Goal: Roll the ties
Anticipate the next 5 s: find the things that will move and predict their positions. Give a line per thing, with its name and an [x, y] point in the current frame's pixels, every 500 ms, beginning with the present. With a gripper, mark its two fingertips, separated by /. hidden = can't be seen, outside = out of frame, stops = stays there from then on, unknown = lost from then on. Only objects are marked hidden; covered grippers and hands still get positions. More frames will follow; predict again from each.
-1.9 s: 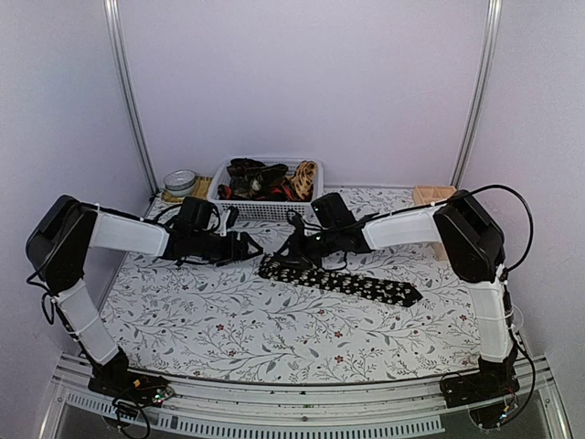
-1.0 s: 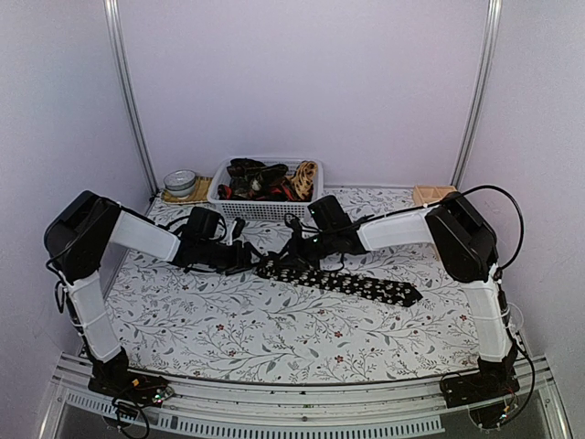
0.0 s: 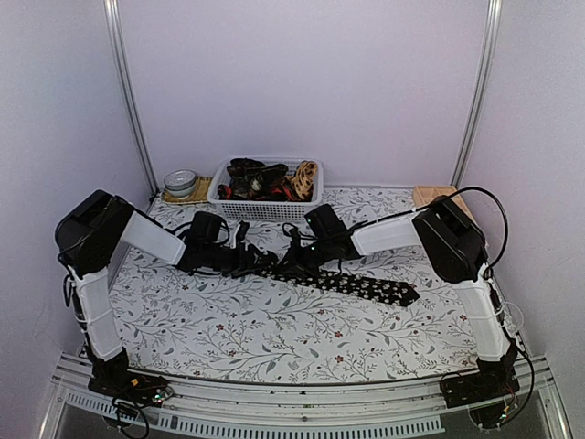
robot's left gripper: [258, 269]/[270, 263] [254, 266]/[269, 259] [252, 265]/[267, 258] [248, 261]/[262, 253] [250, 262]/[262, 255] [254, 263]/[264, 257] [256, 262]/[265, 256] [258, 263]/[267, 257] stops
robot's right gripper: [277, 270]/[280, 272] [276, 270]/[282, 273] [282, 265]/[289, 269] [276, 255]/[285, 261] [270, 244]/[280, 251] [270, 243]/[278, 249] [273, 255]/[280, 260] [274, 261]/[278, 264] [273, 265]/[276, 267] [270, 268]/[274, 270] [267, 271]/[273, 274]

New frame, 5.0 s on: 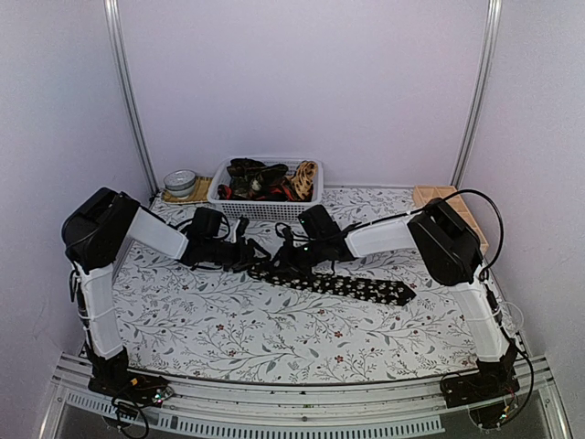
black floral tie: [332, 284] [332, 284] [332, 284] [332, 285] [335, 286] [343, 286] [354, 288] [369, 292] [376, 295] [384, 297] [392, 300]
robot's left gripper: [259, 264]/[270, 258] [249, 260]/[268, 252] [246, 273]/[262, 264] [256, 274]/[267, 267] [260, 273]/[263, 271] [267, 269]/[272, 269] [278, 265]/[283, 267] [290, 266]/[294, 270] [298, 266]/[306, 273] [303, 269]/[318, 284] [310, 267]/[330, 286]
robot's right gripper: [267, 271]/[273, 274] [269, 273]/[272, 275] [269, 274]/[272, 275] [269, 274]/[272, 275] [265, 268]/[276, 274] [313, 262]/[328, 267] [349, 273]/[366, 275] [369, 261]/[384, 268] [370, 257]/[384, 266] stops

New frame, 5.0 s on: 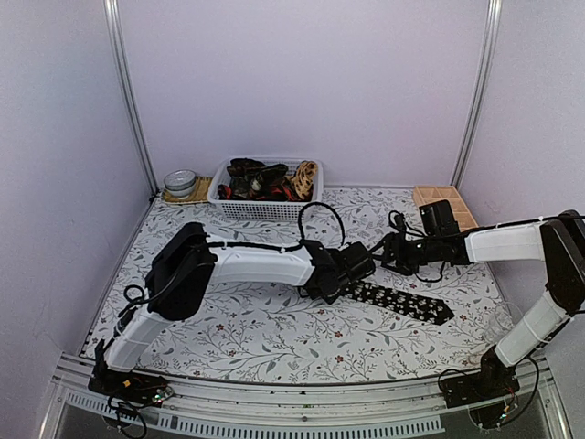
robot's left gripper: [310, 267]/[330, 286] [317, 271]/[339, 291] [313, 263]/[344, 283] [287, 239]/[316, 245] [290, 264]/[307, 264] [299, 275]/[313, 274] [304, 277]/[317, 276] [304, 275]/[321, 276] [309, 248]/[315, 278] [319, 258]/[309, 290] [321, 264]/[312, 288]
robot's right gripper: [369, 254]/[382, 264] [368, 254]/[381, 264] [366, 253]/[378, 263] [337, 256]/[350, 266] [323, 268]/[338, 276] [321, 270]/[335, 278] [323, 272]/[333, 278] [329, 281]/[334, 283] stops

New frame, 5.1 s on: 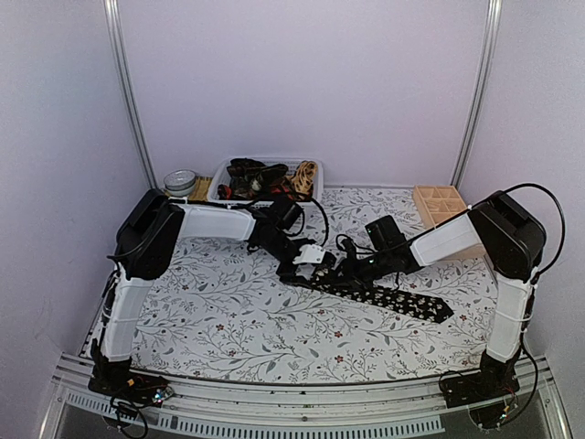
robot's left gripper: [321, 265]/[312, 289] [319, 274]/[316, 286] [320, 270]/[315, 292] [320, 261]/[319, 292] [324, 267]/[324, 287] [325, 272]/[324, 287] [302, 241]/[316, 265] [299, 269]/[315, 270] [308, 278]/[320, 276] [310, 282]/[321, 276] [313, 283]/[321, 277]

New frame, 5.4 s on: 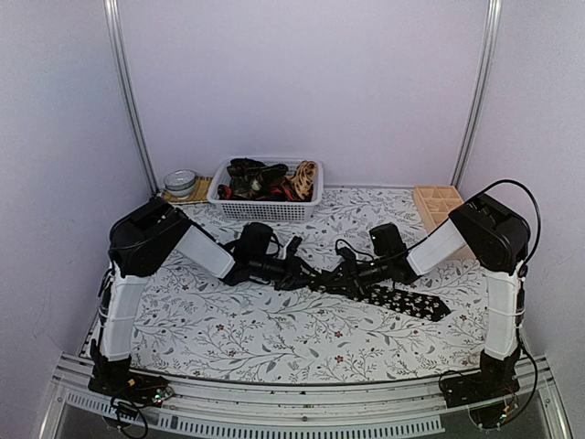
black floral tie: [378, 296] [366, 291] [353, 284] [346, 283] [340, 283] [336, 283] [336, 285] [338, 291] [344, 298] [349, 302] [350, 304]
robot's left gripper: [316, 283]/[320, 279] [313, 284]/[316, 281] [288, 276]/[292, 274] [282, 276]/[285, 273] [278, 272]/[281, 269] [273, 259]/[277, 257] [271, 257]/[276, 256] [279, 254]/[284, 255] [294, 256]/[298, 260] [299, 260]/[303, 265] [302, 262]/[311, 271]
robot's right gripper: [322, 284]/[325, 290] [320, 279]/[327, 290] [332, 265]/[346, 272] [346, 274]/[359, 276] [347, 279]/[359, 280] [338, 286]/[349, 286] [338, 288]/[350, 288] [335, 293]/[348, 293] [333, 287]/[348, 293] [342, 267]/[352, 279] [346, 268]/[355, 281]

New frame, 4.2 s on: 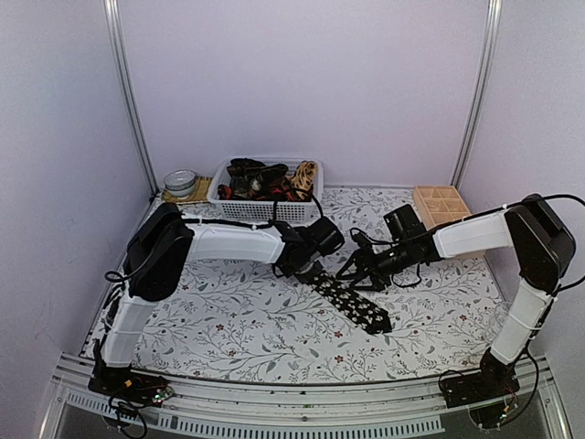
robot's left gripper: [297, 259]/[301, 264] [303, 261]/[308, 266] [302, 262]/[316, 275] [306, 253]/[327, 272] [279, 231]/[309, 245] [271, 241]/[293, 243] [281, 246]/[300, 248] [284, 251]/[301, 252] [290, 253]/[305, 253] [293, 259]/[305, 258] [293, 261]/[303, 260]
robot's right gripper: [338, 277]/[350, 287] [343, 267]/[353, 280] [346, 266]/[355, 279] [347, 263]/[356, 277] [341, 254]/[351, 267] [311, 251]/[323, 262] [308, 258]/[320, 270] [306, 260]/[316, 270] [305, 265]/[310, 271] stops

